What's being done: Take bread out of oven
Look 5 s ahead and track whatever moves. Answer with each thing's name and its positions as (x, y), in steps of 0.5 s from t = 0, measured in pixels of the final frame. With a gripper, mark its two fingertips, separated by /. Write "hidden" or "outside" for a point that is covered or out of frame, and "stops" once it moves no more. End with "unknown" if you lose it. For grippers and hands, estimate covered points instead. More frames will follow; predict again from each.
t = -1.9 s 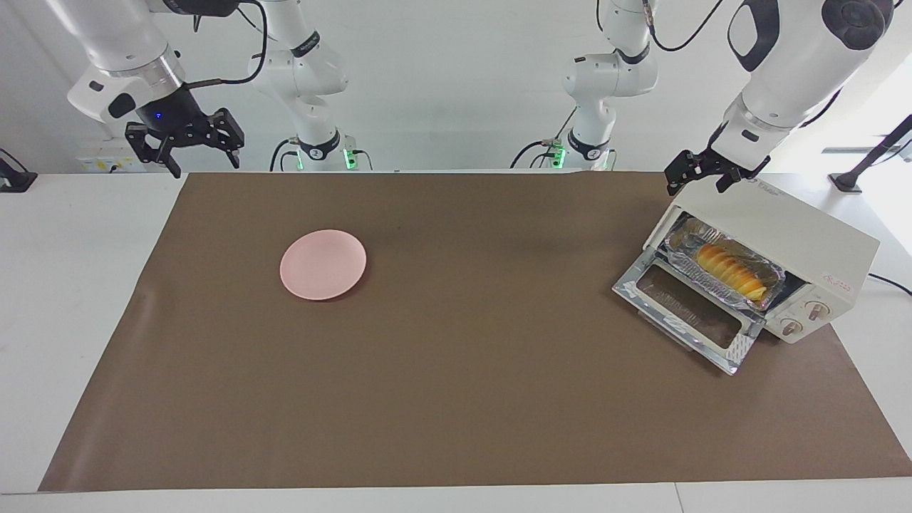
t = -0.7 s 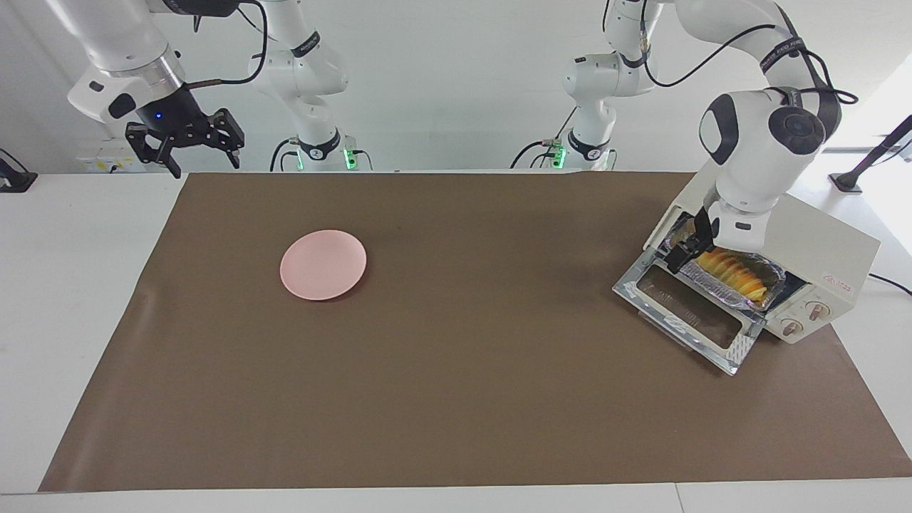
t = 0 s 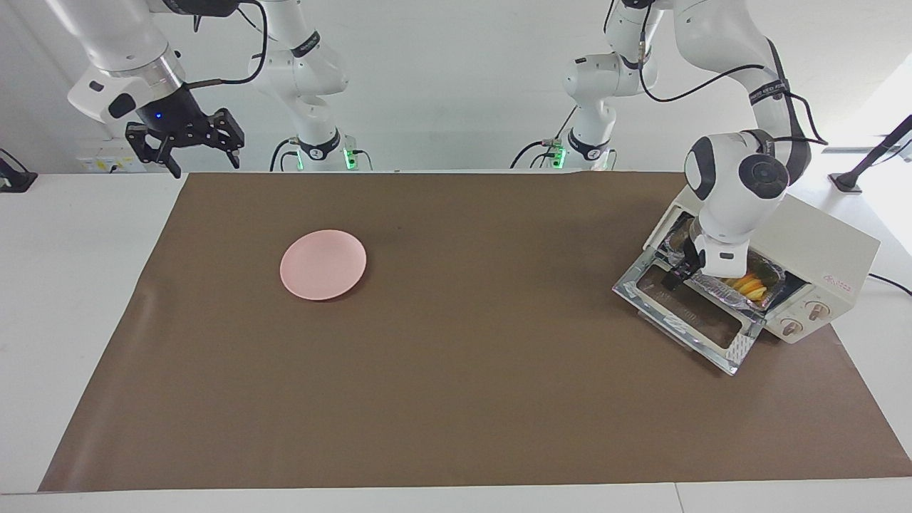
foil tray: (721, 264) (706, 291) (631, 295) (556, 299) (494, 302) stops
yellow ridged bread loaf: (730, 271) (713, 297) (636, 304) (559, 311) (496, 316) stops
robot's left gripper: (672, 290)/(698, 268) (660, 288)/(662, 287) (525, 282)/(525, 282) (458, 283)/(459, 283) (482, 283)/(501, 280) (579, 243)/(621, 230) (641, 173)/(685, 166) (640, 171)/(684, 164) (644, 176)/(687, 170) (648, 174)/(694, 174) (648, 174)/(694, 175)
robot's right gripper: (180, 174)/(235, 165) (180, 174)/(235, 165) (180, 174)/(235, 165) (180, 174)/(235, 165) (181, 173)/(235, 165) (183, 170)/(237, 161) (191, 164)/(244, 154) (300, 190)/(349, 185) (384, 243)/(428, 244) (447, 284)/(488, 289) (446, 295)/(485, 301)

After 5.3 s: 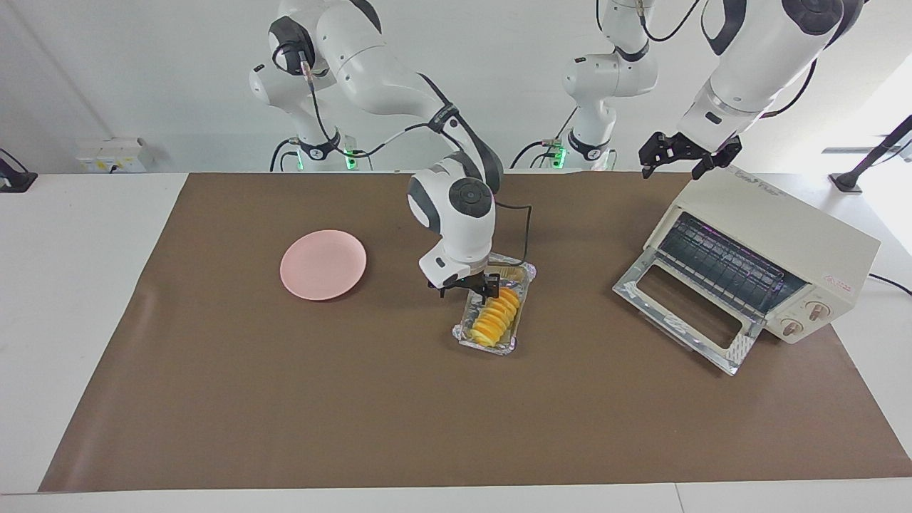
foil tray: (494, 302) (494, 303) (493, 304) (437, 319) (358, 341) (316, 358) stops
yellow ridged bread loaf: (496, 316) (495, 316) (494, 317) (439, 333) (363, 354) (322, 369) stops
robot's right gripper: (444, 297)/(481, 303) (460, 307)/(471, 308) (462, 313)/(463, 313) (394, 331)/(395, 331) (303, 360)/(304, 360) (283, 378)/(284, 378) (290, 375)/(291, 375) (287, 374)/(292, 374) (279, 368)/(320, 360) (287, 378)/(331, 368) (295, 381)/(338, 372)

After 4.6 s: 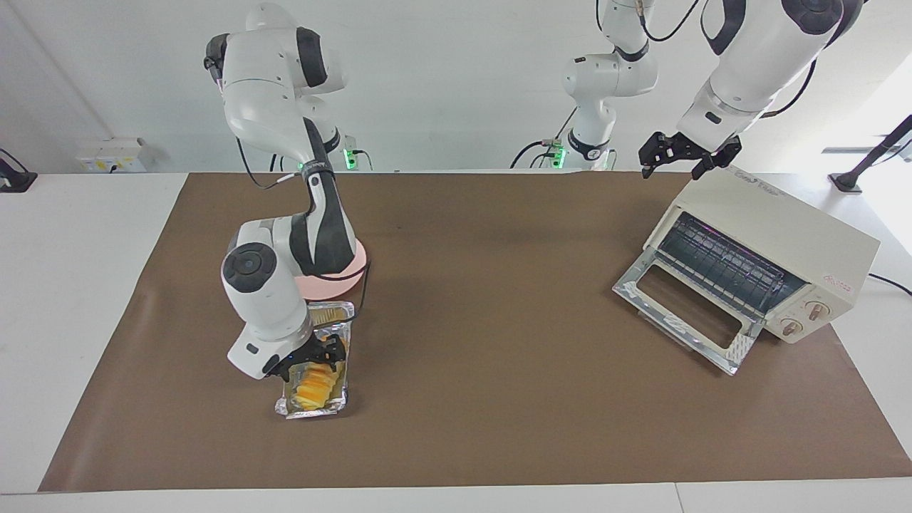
yellow ridged bread loaf: (322, 370) (322, 370) (322, 372) (322, 337) (321, 301) (321, 264) (328, 264) (335, 265) stops
robot's right gripper: (289, 378)/(333, 369) (296, 381)/(338, 373) (309, 381)/(327, 378) (308, 363)/(314, 362) (301, 303)/(306, 302) (313, 267)/(318, 266) (331, 268)/(336, 268) (328, 269)/(339, 267) (284, 244)/(327, 237) (228, 204)/(278, 194) (196, 171)/(251, 163)

